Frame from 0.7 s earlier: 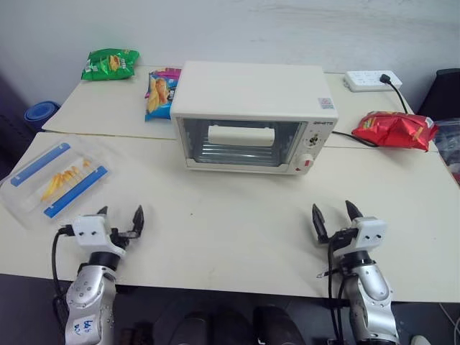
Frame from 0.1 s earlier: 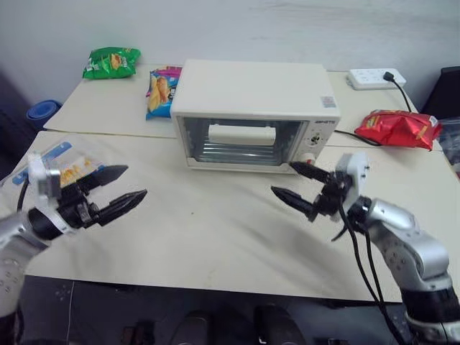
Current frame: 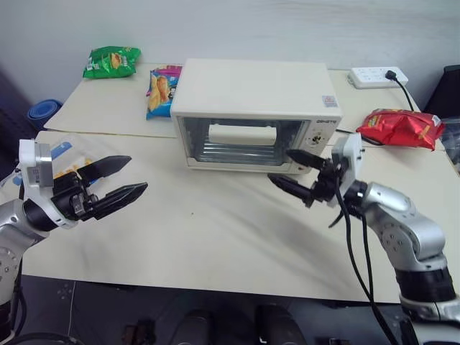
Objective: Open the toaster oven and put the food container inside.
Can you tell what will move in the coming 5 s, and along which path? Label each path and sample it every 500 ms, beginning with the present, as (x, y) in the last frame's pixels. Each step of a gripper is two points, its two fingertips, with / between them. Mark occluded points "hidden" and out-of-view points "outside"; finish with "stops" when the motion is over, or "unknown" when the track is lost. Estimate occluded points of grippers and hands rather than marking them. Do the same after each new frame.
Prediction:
glass toaster oven door with white handle: (240, 142) (237, 151) (236, 163) (238, 180) (236, 193) stops
clear food container with blue clips: (57, 180) (54, 181) (53, 181) (55, 179) (55, 179) (57, 178) (57, 177) (53, 183) (55, 168) (150, 173) (224, 188)
left gripper: (132, 158)/(148, 184) (140, 166)/(156, 189) (155, 157)/(166, 171) (180, 155)/(182, 158) (182, 184)/(186, 188) (163, 188)/(171, 194) outside (14, 202)/(16, 206) (14, 180)/(15, 184) (107, 169)/(108, 172) (185, 161)/(186, 165)
right gripper: (267, 175)/(286, 152) (252, 190)/(265, 160) (244, 208)/(252, 173) (264, 224)/(274, 189) (277, 222)/(290, 184) (254, 217)/(263, 168) (246, 226)/(250, 174) (243, 227)/(249, 176) (247, 226)/(255, 178) (270, 229)/(282, 188) (285, 230)/(303, 194)

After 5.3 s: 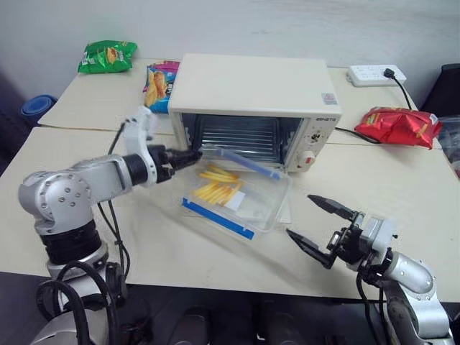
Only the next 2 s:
clear food container with blue clips: (236, 193) (238, 193) (239, 149) (239, 140) (237, 137)
left gripper: (201, 152)/(202, 155) (162, 224)/(164, 226) (218, 182)/(219, 185) (190, 188)/(190, 205) (154, 198)/(155, 234)
right gripper: (286, 229)/(307, 196) (263, 265)/(264, 254) (256, 181)/(257, 179) (273, 191)/(274, 189) (295, 215)/(295, 213)

